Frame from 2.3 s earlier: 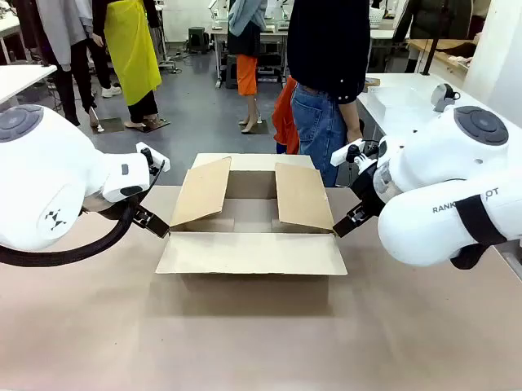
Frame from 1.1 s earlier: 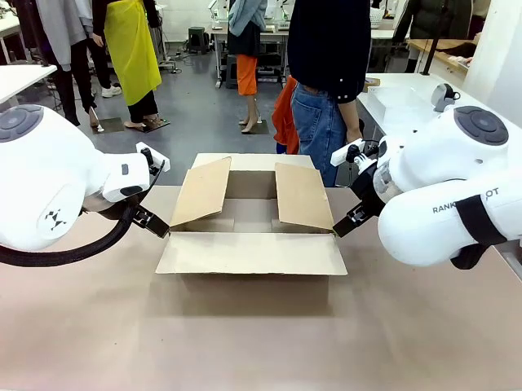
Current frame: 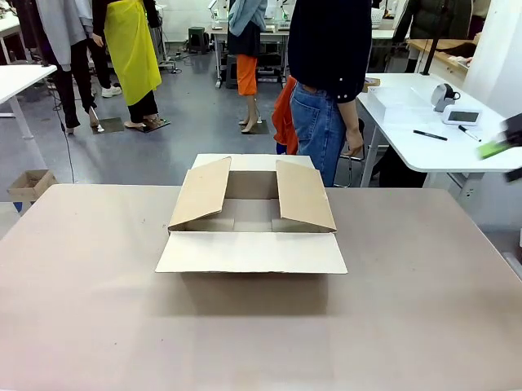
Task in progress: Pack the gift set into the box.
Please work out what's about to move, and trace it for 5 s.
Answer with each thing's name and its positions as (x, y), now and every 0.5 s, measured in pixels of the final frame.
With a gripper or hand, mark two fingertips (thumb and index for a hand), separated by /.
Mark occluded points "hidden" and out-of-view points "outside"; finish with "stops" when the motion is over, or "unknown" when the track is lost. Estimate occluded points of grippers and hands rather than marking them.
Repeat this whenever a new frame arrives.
gray zippered pouch: (444, 99) (444, 99) (445, 94) (429, 85) (401, 81) hidden hidden hidden hidden hidden hidden
white digital clock: (462, 116) (462, 116) (462, 116) (462, 116) hidden hidden hidden hidden hidden (409, 93) hidden
hand on the left: (359, 152)/(349, 156) (354, 154)/(343, 158) (353, 154)/(342, 159) (358, 154)/(347, 159) (361, 153)/(351, 158) outside (347, 155)/(338, 160) (338, 155)/(328, 160) (340, 154)/(330, 160) (351, 155)/(341, 160) (350, 155)/(341, 160)
hand on the right: outside outside (442, 94)/(458, 90) (431, 82)/(445, 80) (397, 81)/(411, 79) (383, 91)/(395, 89) (413, 92)/(427, 90) outside (445, 86)/(461, 84) (405, 92)/(424, 87) (393, 95)/(410, 93)
robot's left gripper: outside outside outside outside (147, 189)/(130, 186) (173, 193)/(151, 184) (221, 183)/(187, 175) (242, 180)/(207, 176) (233, 187)/(196, 181) (239, 194)/(203, 189) (232, 192)/(196, 184)
robot's right gripper: (503, 181)/(477, 156) outside outside (497, 199)/(476, 163) (360, 210)/(321, 201) (331, 211)/(291, 210) (323, 199)/(286, 198) (337, 191)/(301, 187) stops

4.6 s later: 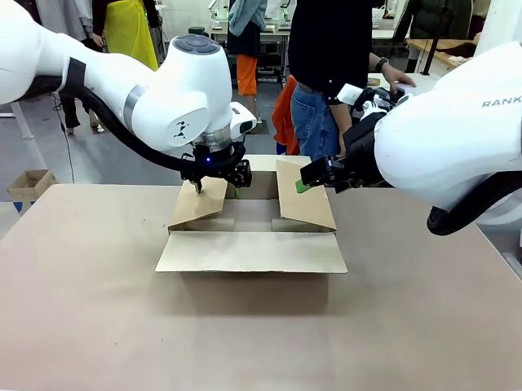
hand on the left: (352, 155)/(343, 160) (349, 155)/(340, 160) (348, 155)/(339, 160) (340, 155)/(331, 160) (341, 155)/(332, 160) (345, 155)/(336, 160) outside outside outside outside outside
hand on the right: (395, 93)/(414, 87) (392, 96)/(409, 95) (410, 87)/(418, 89) outside outside (429, 93)/(441, 93) (405, 92)/(414, 92) outside outside outside outside
robot's left gripper: (238, 195)/(202, 189) (231, 191)/(194, 182) (225, 190)/(188, 180) (217, 181)/(179, 170) (181, 171)/(140, 164) (168, 179)/(129, 181) (154, 182)/(119, 192) stops
robot's right gripper: (335, 190)/(299, 187) (335, 190)/(299, 187) (335, 190)/(299, 187) (335, 190)/(299, 187) (335, 191)/(299, 187) (335, 191)/(299, 187) (335, 191)/(299, 187) (315, 188)/(278, 191) (309, 172)/(271, 180) (297, 178)/(262, 192) (298, 180)/(268, 198)

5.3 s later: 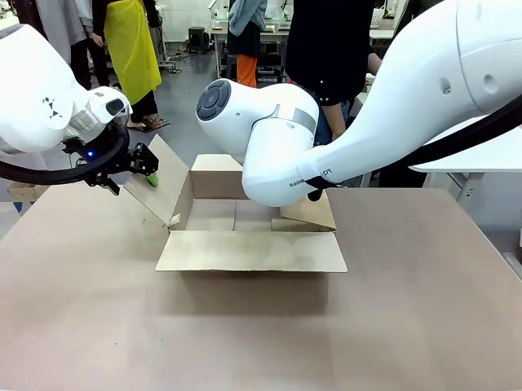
translucent plastic basket: hidden hidden hidden hidden (369, 104) (346, 112) (324, 113) (301, 114) (277, 137) (253, 186) (250, 207)
gray zippered pouch: hidden hidden hidden hidden (369, 94) (348, 102) (327, 103) (307, 103) (284, 125) (260, 176) (258, 202)
white digital clock: hidden hidden hidden hidden hidden (364, 113) (341, 115) (319, 116) (295, 140) (275, 190) (272, 214)
black pen: hidden hidden hidden hidden hidden hidden hidden hidden hidden (215, 194) (216, 219)
hand on the left: outside outside outside outside (356, 97)/(358, 109) (324, 100)/(324, 112) (292, 96)/(289, 107) (261, 92)/(253, 102) (228, 111)/(216, 121) (204, 161)/(186, 173) (225, 175)/(202, 190)
hand on the right: outside outside (390, 80)/(400, 78) outside (383, 84)/(391, 84) (369, 89)/(377, 92) (357, 87)/(364, 99) (345, 86)/(351, 107) (326, 105)/(334, 131) (302, 152)/(316, 178) (295, 175)/(310, 196)
robot's right gripper: (307, 174)/(277, 195) (326, 155)/(297, 178) (364, 152)/(327, 167) (384, 177)/(347, 174) (379, 188)/(344, 181) stops

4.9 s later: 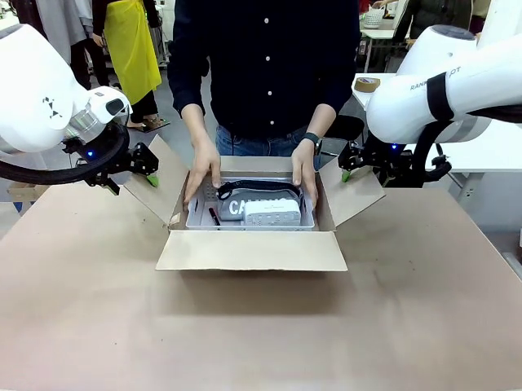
brown cardboard box: (253, 215) (253, 215) (253, 215) (253, 215) (253, 215) (253, 215) (253, 215) (253, 215) (253, 215) (254, 219) (258, 238)
hand on the left: (217, 187)/(187, 203) (255, 128)/(262, 137) outside outside outside (201, 160)/(184, 178) (211, 174)/(205, 188) (199, 190)/(186, 196) (153, 213)/(174, 228) (197, 210)/(186, 235) (207, 189)/(183, 206)
hand on the right: (297, 184)/(314, 208) (289, 140)/(293, 148) outside outside outside (340, 138)/(350, 159) (310, 162)/(313, 173) (308, 160)/(315, 183) (303, 174)/(315, 176) (289, 180)/(304, 180) (292, 202)/(309, 212)
robot's left gripper: (155, 184)/(118, 191) (155, 184)/(118, 191) (134, 150)/(112, 174) (34, 117)/(55, 161) stops
robot's right gripper: (381, 185)/(346, 179) (381, 185)/(346, 179) (397, 161)/(371, 134) (470, 174)/(469, 130) (461, 158)/(458, 113) stops

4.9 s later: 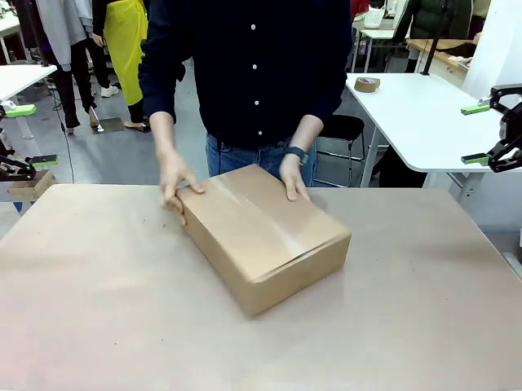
brown cardboard box: (261, 237) (247, 239) stops
hand on the left: (203, 191)/(181, 212) (221, 179)/(188, 181) (222, 179)/(194, 197) stops
hand on the right: (292, 198)/(308, 204) (292, 218)/(311, 244) (281, 185)/(303, 209) (281, 184)/(303, 207) stops
robot's left gripper: (35, 114)/(55, 158) (35, 114)/(55, 158) (35, 114)/(55, 158) (107, 118)/(118, 153) (174, 139)/(172, 140) (170, 156)/(169, 156) (177, 159)/(177, 155) (210, 204)/(205, 180) (230, 229)/(227, 201) (227, 230)/(223, 202) (223, 229)/(220, 203)
robot's right gripper: (463, 160)/(461, 115) (463, 160)/(461, 115) (463, 160)/(461, 115) (404, 169)/(394, 133) (315, 171)/(305, 165) (309, 150)/(313, 151) (286, 155)/(294, 172) (268, 189)/(273, 216) (277, 201)/(277, 224) (272, 210)/(272, 233) (271, 209)/(272, 232)

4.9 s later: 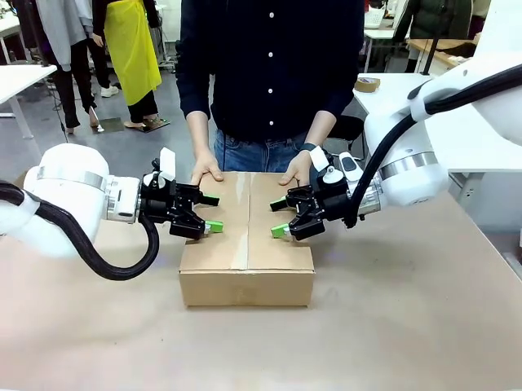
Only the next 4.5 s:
brown tape roll: (366, 85) (366, 85) (366, 85) (366, 85) (368, 86) (339, 105) (294, 121) (272, 127) (263, 133) (255, 139)
hand on the left: (221, 179)/(194, 196) (217, 173)/(198, 184) (254, 178)/(245, 189) (280, 174)/(271, 181) (303, 157)/(294, 164) (319, 134)/(310, 143) (293, 128)/(293, 134) (269, 162)/(268, 168) (262, 218)/(253, 224) (255, 274)/(237, 281)
hand on the right: (281, 183)/(303, 207) (285, 176)/(300, 191) (295, 176)/(301, 188) (340, 109)/(349, 111) (362, 81)/(374, 80) (332, 96)/(350, 104) (281, 106)/(302, 127) (259, 112)/(278, 136) (254, 123)/(271, 144) (249, 135)/(265, 152)

